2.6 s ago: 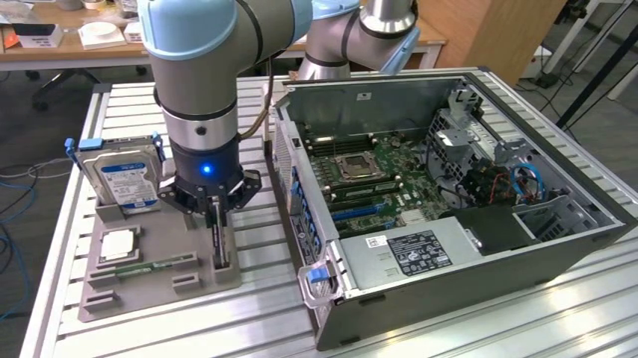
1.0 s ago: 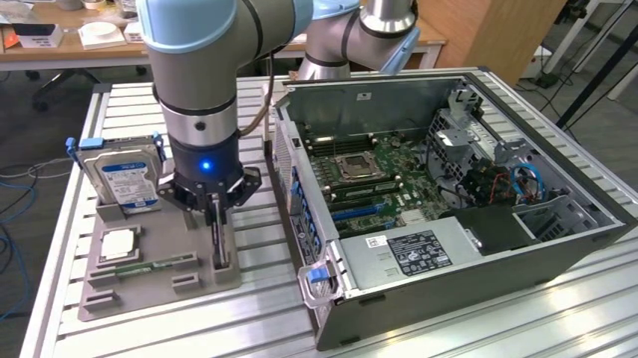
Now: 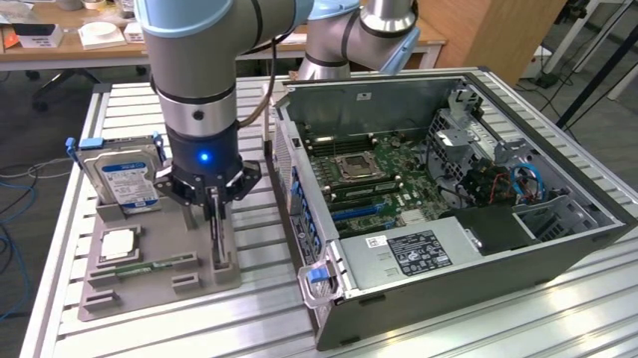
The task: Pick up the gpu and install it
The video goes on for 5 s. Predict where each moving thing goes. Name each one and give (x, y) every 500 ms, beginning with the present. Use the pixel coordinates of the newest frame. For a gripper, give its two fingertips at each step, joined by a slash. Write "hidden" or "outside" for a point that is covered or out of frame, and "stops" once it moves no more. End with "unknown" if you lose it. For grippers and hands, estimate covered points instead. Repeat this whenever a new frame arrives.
graphics card: (216, 225) (216, 222) (215, 221) (215, 220) (215, 219) (214, 218) (214, 216) (213, 213) (213, 211) stops
gripper: (221, 217)/(209, 218) (221, 214)/(209, 215) (220, 212)/(208, 213) (220, 211)/(208, 212) (220, 211)/(208, 212) (220, 210)/(208, 211) (219, 208)/(207, 209) (219, 205)/(207, 206) (219, 203)/(206, 204) stops

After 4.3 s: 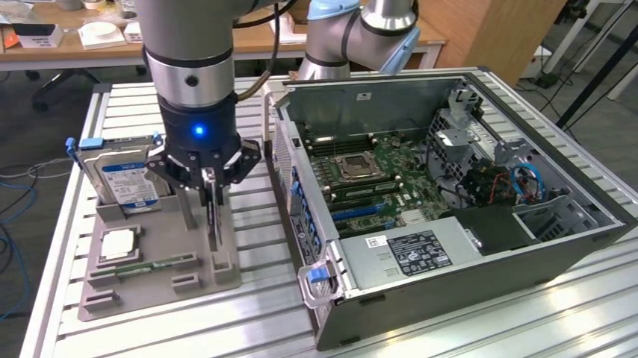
graphics card: (212, 210) (212, 208) (212, 206) (211, 204) (211, 203) (210, 202) (210, 202) (210, 202) (210, 200) (209, 194) (209, 189)
gripper: (218, 202)/(206, 203) (218, 200)/(205, 201) (218, 199)/(205, 200) (217, 197)/(205, 198) (217, 195)/(204, 197) (217, 195)/(204, 196) (217, 195)/(204, 196) (217, 195)/(204, 196) (217, 193)/(204, 194) (216, 187)/(203, 188) (215, 182)/(201, 183)

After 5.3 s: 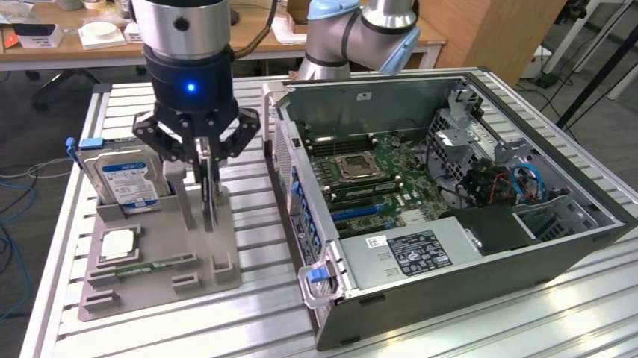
graphics card: (208, 186) (208, 181) (207, 177) (206, 173) (205, 169) (205, 168) (205, 167) (204, 164) (204, 161) stops
gripper: (214, 179)/(201, 180) (213, 173)/(199, 174) (212, 167)/(198, 168) (212, 165)/(198, 166) (212, 163)/(197, 164) (211, 163)/(197, 164) (211, 162)/(197, 163) (211, 159)/(196, 160) (210, 156)/(196, 157) stops

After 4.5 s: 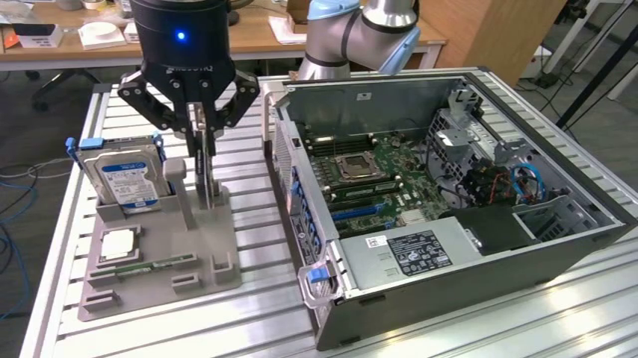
graphics card: (203, 158) (203, 158) (203, 158) (203, 156) (203, 153) (201, 148) (201, 143) (200, 139) (198, 135) stops
gripper: (210, 153)/(195, 154) (210, 153)/(195, 154) (210, 153)/(195, 154) (209, 152)/(195, 153) (209, 149)/(194, 149) (208, 144)/(193, 145) (207, 140)/(192, 141) (206, 136)/(191, 137) (206, 133)/(190, 133) stops

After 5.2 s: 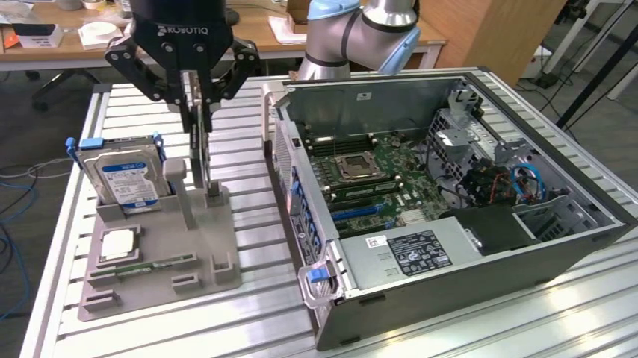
graphics card: (198, 132) (200, 132) (202, 131) (202, 129) (203, 128) (204, 127) (206, 127) (208, 126) (210, 126) stops
gripper: (206, 130)/(191, 131) (208, 129)/(193, 130) (209, 128)/(193, 129) (209, 127)/(194, 127) (210, 126)/(194, 126) (211, 125)/(196, 125) (212, 124)/(197, 125) (215, 124)/(199, 124) (217, 123)/(202, 124) stops

